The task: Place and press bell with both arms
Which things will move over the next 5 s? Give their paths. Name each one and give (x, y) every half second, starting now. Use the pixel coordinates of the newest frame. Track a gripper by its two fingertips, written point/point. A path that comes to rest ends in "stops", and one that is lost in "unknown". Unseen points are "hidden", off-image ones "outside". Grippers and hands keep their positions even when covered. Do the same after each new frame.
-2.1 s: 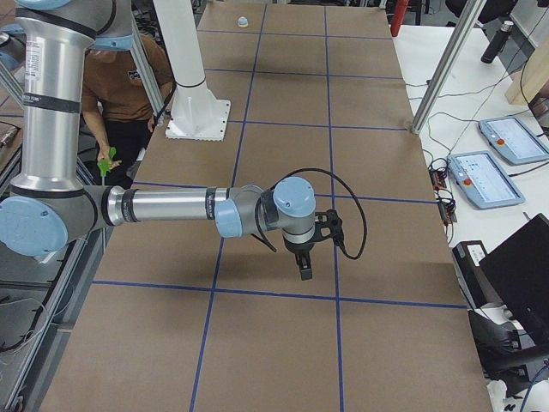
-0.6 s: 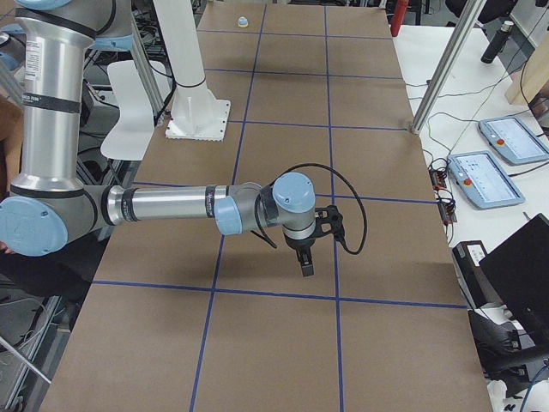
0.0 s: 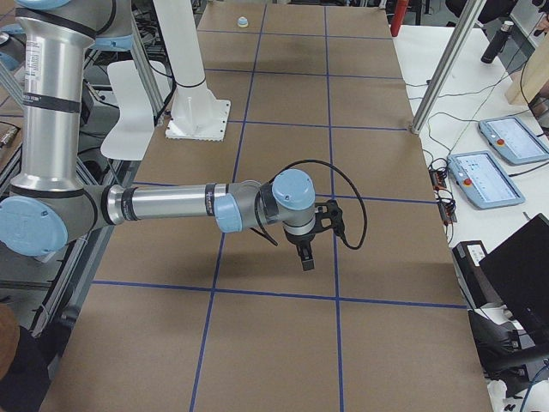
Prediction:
robot's left gripper: outside/(273, 2) (259, 1)/(254, 8) (252, 12)/(247, 19) (251, 18)/(245, 24) (249, 20)/(244, 26) (247, 21)/(241, 27) (245, 22)/(239, 28) (244, 22)/(238, 28) (243, 23)/(238, 28) (242, 25)/(238, 29) (245, 29)/(241, 32)
robot's right gripper: (300, 236)/(307, 264) (300, 232)/(308, 260) (301, 231)/(309, 259) (301, 229)/(309, 256) stops

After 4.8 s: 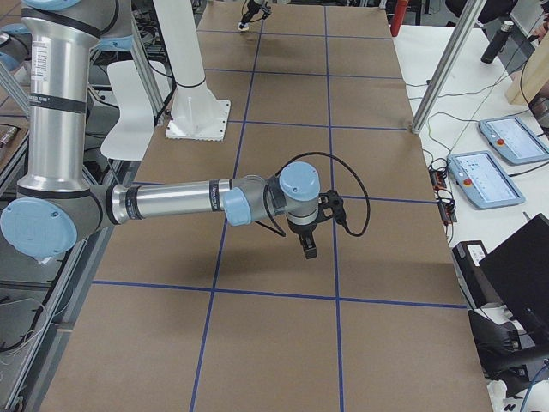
small blue and white bell: (244, 26) (260, 33) (279, 50) (294, 71) (296, 89) (298, 108) (299, 123) stops
robot's left gripper: (243, 28)/(239, 31) (255, 33)/(251, 36) (281, 46)/(279, 51) (295, 75)/(294, 82) (300, 107)/(301, 115) (298, 117)/(299, 126) (297, 120)/(298, 129) (298, 118)/(299, 130) (309, 102)/(311, 113) (310, 66)/(312, 74) (311, 40)/(310, 47)
robot's right gripper: (300, 226)/(308, 253) (300, 226)/(309, 254) (302, 226)/(311, 253) (302, 227)/(311, 254) (302, 227)/(311, 254) (303, 227)/(311, 254) (303, 226)/(310, 253) (305, 223)/(312, 251) (321, 197)/(326, 222) (329, 150)/(331, 168) (310, 129)/(310, 131)

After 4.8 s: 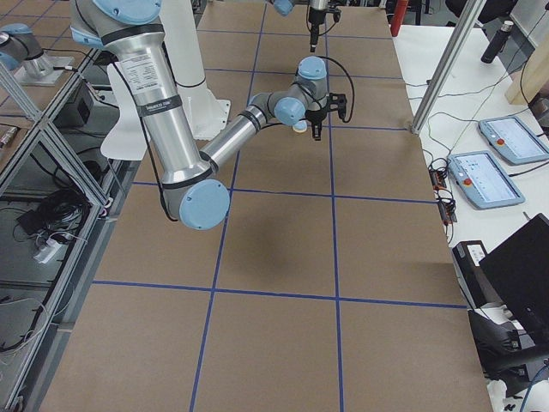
robot's left gripper: (310, 48)/(311, 55) (313, 30)/(312, 37) (313, 24)/(312, 32) (312, 24)/(311, 31) (312, 23)/(311, 31) (313, 23)/(312, 31) (312, 23)/(311, 31) (310, 18)/(307, 26) (312, 4)/(307, 12) outside/(307, 3) outside/(303, 2)
robot's right gripper: (318, 134)/(318, 141) (305, 117)/(305, 117) (299, 113)/(299, 113) (301, 116)/(301, 116) (301, 120)/(301, 120) (302, 121)/(302, 121) (314, 125)/(314, 125) (324, 160)/(324, 160) (327, 207)/(328, 214) (320, 233)/(324, 257) (315, 239)/(320, 267)

